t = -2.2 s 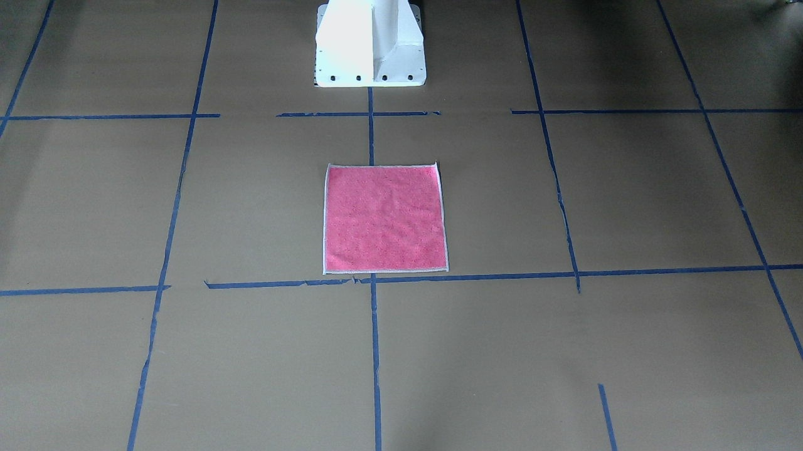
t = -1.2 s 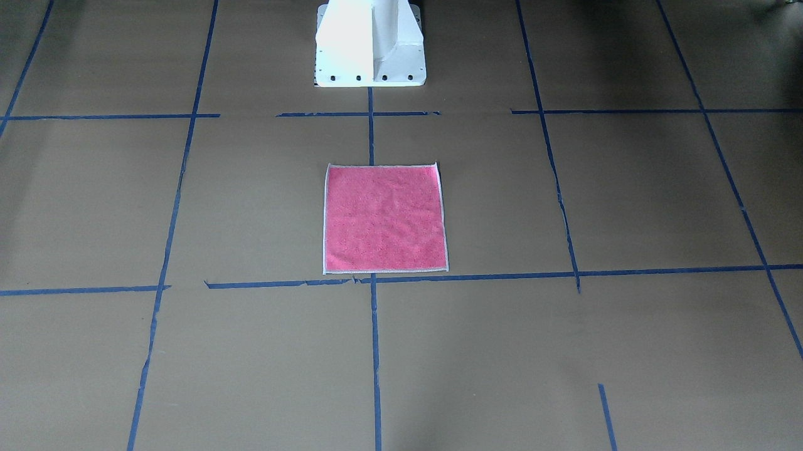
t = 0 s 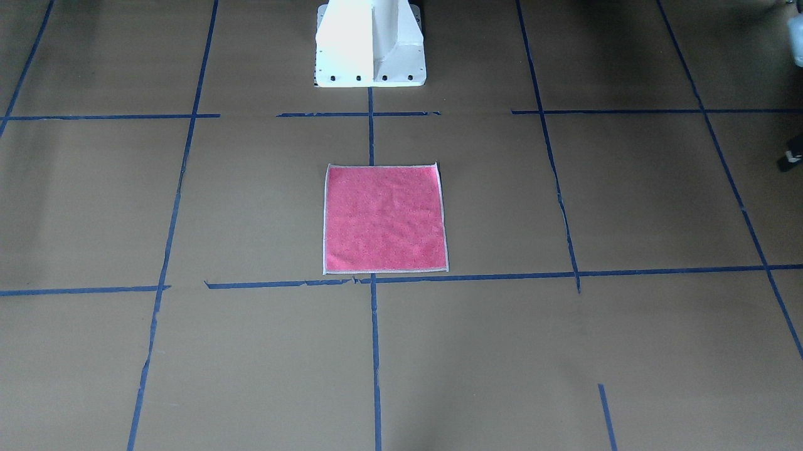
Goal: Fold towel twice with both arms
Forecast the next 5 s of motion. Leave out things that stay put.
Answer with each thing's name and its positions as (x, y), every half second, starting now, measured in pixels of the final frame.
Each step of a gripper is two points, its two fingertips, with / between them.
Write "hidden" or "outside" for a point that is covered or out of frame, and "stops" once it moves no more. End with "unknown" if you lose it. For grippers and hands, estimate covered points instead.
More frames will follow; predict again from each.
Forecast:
robot's left gripper: outside/(781, 169) (699, 179)/(652, 181) (557, 167)/(512, 175) (479, 157)/(440, 166) (450, 168)/(420, 176) (441, 168)/(420, 173) (437, 167)/(422, 171) (437, 169)/(427, 171) (431, 169)/(430, 169) stops
robot's right gripper: outside outside outside (77, 188)/(33, 195) (169, 189)/(126, 193) (208, 186)/(165, 189) (219, 183)/(177, 186) (222, 183)/(180, 185) (238, 181)/(196, 183) (303, 177)/(262, 175) (340, 172)/(304, 168)

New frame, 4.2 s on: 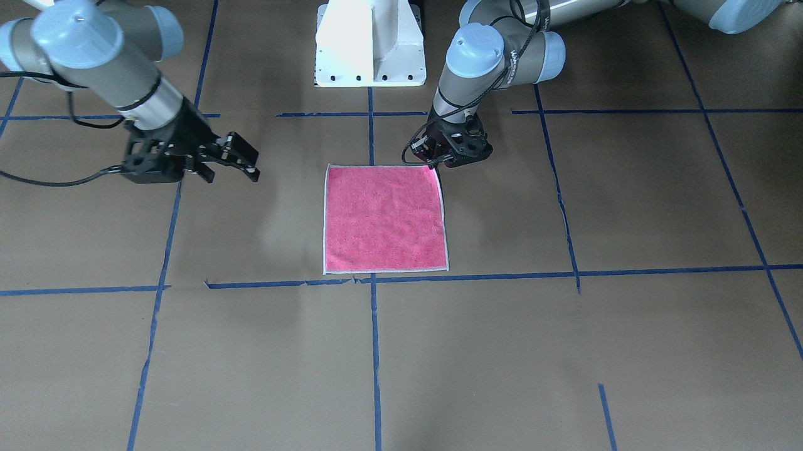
pink and grey towel: (385, 218) (385, 218) (385, 218) (385, 218) (385, 218) (385, 219) (385, 224) (385, 232) (385, 241) (386, 244) (386, 248)
robot's left gripper: (430, 168)/(429, 168) (429, 168)/(429, 169) (429, 169)/(429, 169) (429, 169)/(429, 169) (430, 169)/(430, 169) (431, 172)/(431, 172) (435, 183)/(434, 183) (432, 201)/(432, 201) (434, 231)/(434, 231) (434, 242)/(434, 242) (438, 247)/(438, 247)
robot's right gripper: (263, 178)/(221, 179) (329, 175)/(289, 171) (344, 170)/(310, 166) (340, 171)/(315, 167) (331, 170)/(326, 170) (330, 169)/(330, 169) (328, 180)/(328, 180) (333, 200)/(333, 200) (336, 235)/(335, 235) (338, 259)/(338, 259) (330, 267)/(330, 267)

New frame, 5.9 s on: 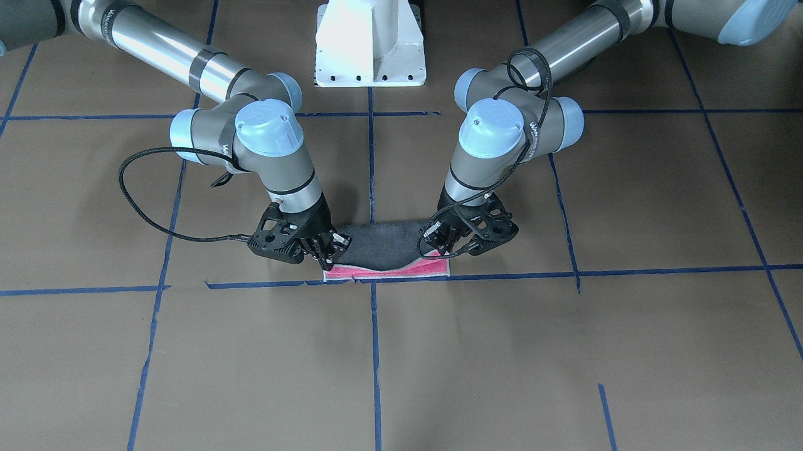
pink and grey towel: (386, 251) (386, 252) (386, 252) (386, 252) (386, 251) (386, 251) (385, 251) (376, 251) (365, 253) (355, 257) (348, 258)
robot's left gripper: (443, 253)/(441, 254) (459, 245)/(426, 259) (456, 228)/(421, 246) (449, 221)/(421, 238) (450, 220)/(423, 236) (447, 219)/(426, 232) (434, 224)/(434, 225) (421, 216)/(421, 217) (372, 228)/(371, 228) (328, 246)/(327, 246) (308, 239)/(307, 240)
robot's right gripper: (329, 269)/(328, 269) (341, 270)/(314, 264) (314, 275)/(271, 263) (264, 267)/(215, 256) (231, 262)/(180, 253) (226, 262)/(176, 253) (225, 262)/(174, 253) (212, 255)/(160, 248) (180, 222)/(129, 219) (134, 203)/(82, 203) (121, 203)/(68, 203)

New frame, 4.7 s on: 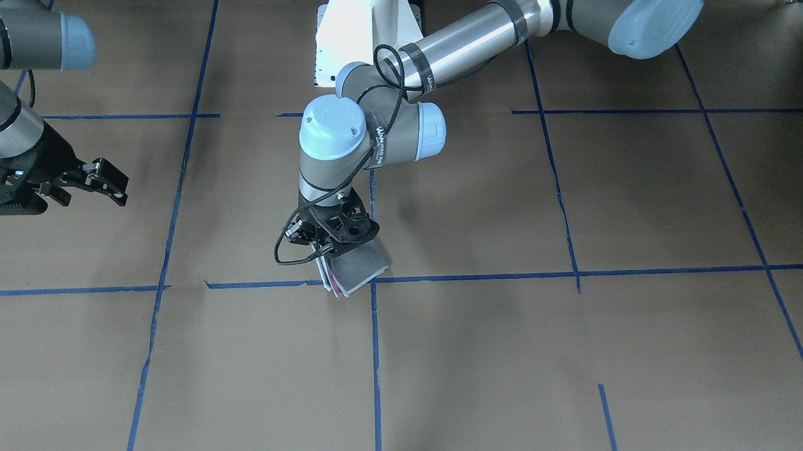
robot's left gripper: (316, 246)/(315, 247) (309, 234)/(295, 239) (330, 228)/(287, 244) (441, 217)/(402, 232) (590, 195)/(548, 203) (754, 177)/(714, 180) outside/(794, 158) outside outside stops
robot's right gripper: (123, 203)/(70, 203) (120, 203)/(67, 204) (112, 204)/(58, 204) (47, 200)/outside outside outside outside outside outside stops

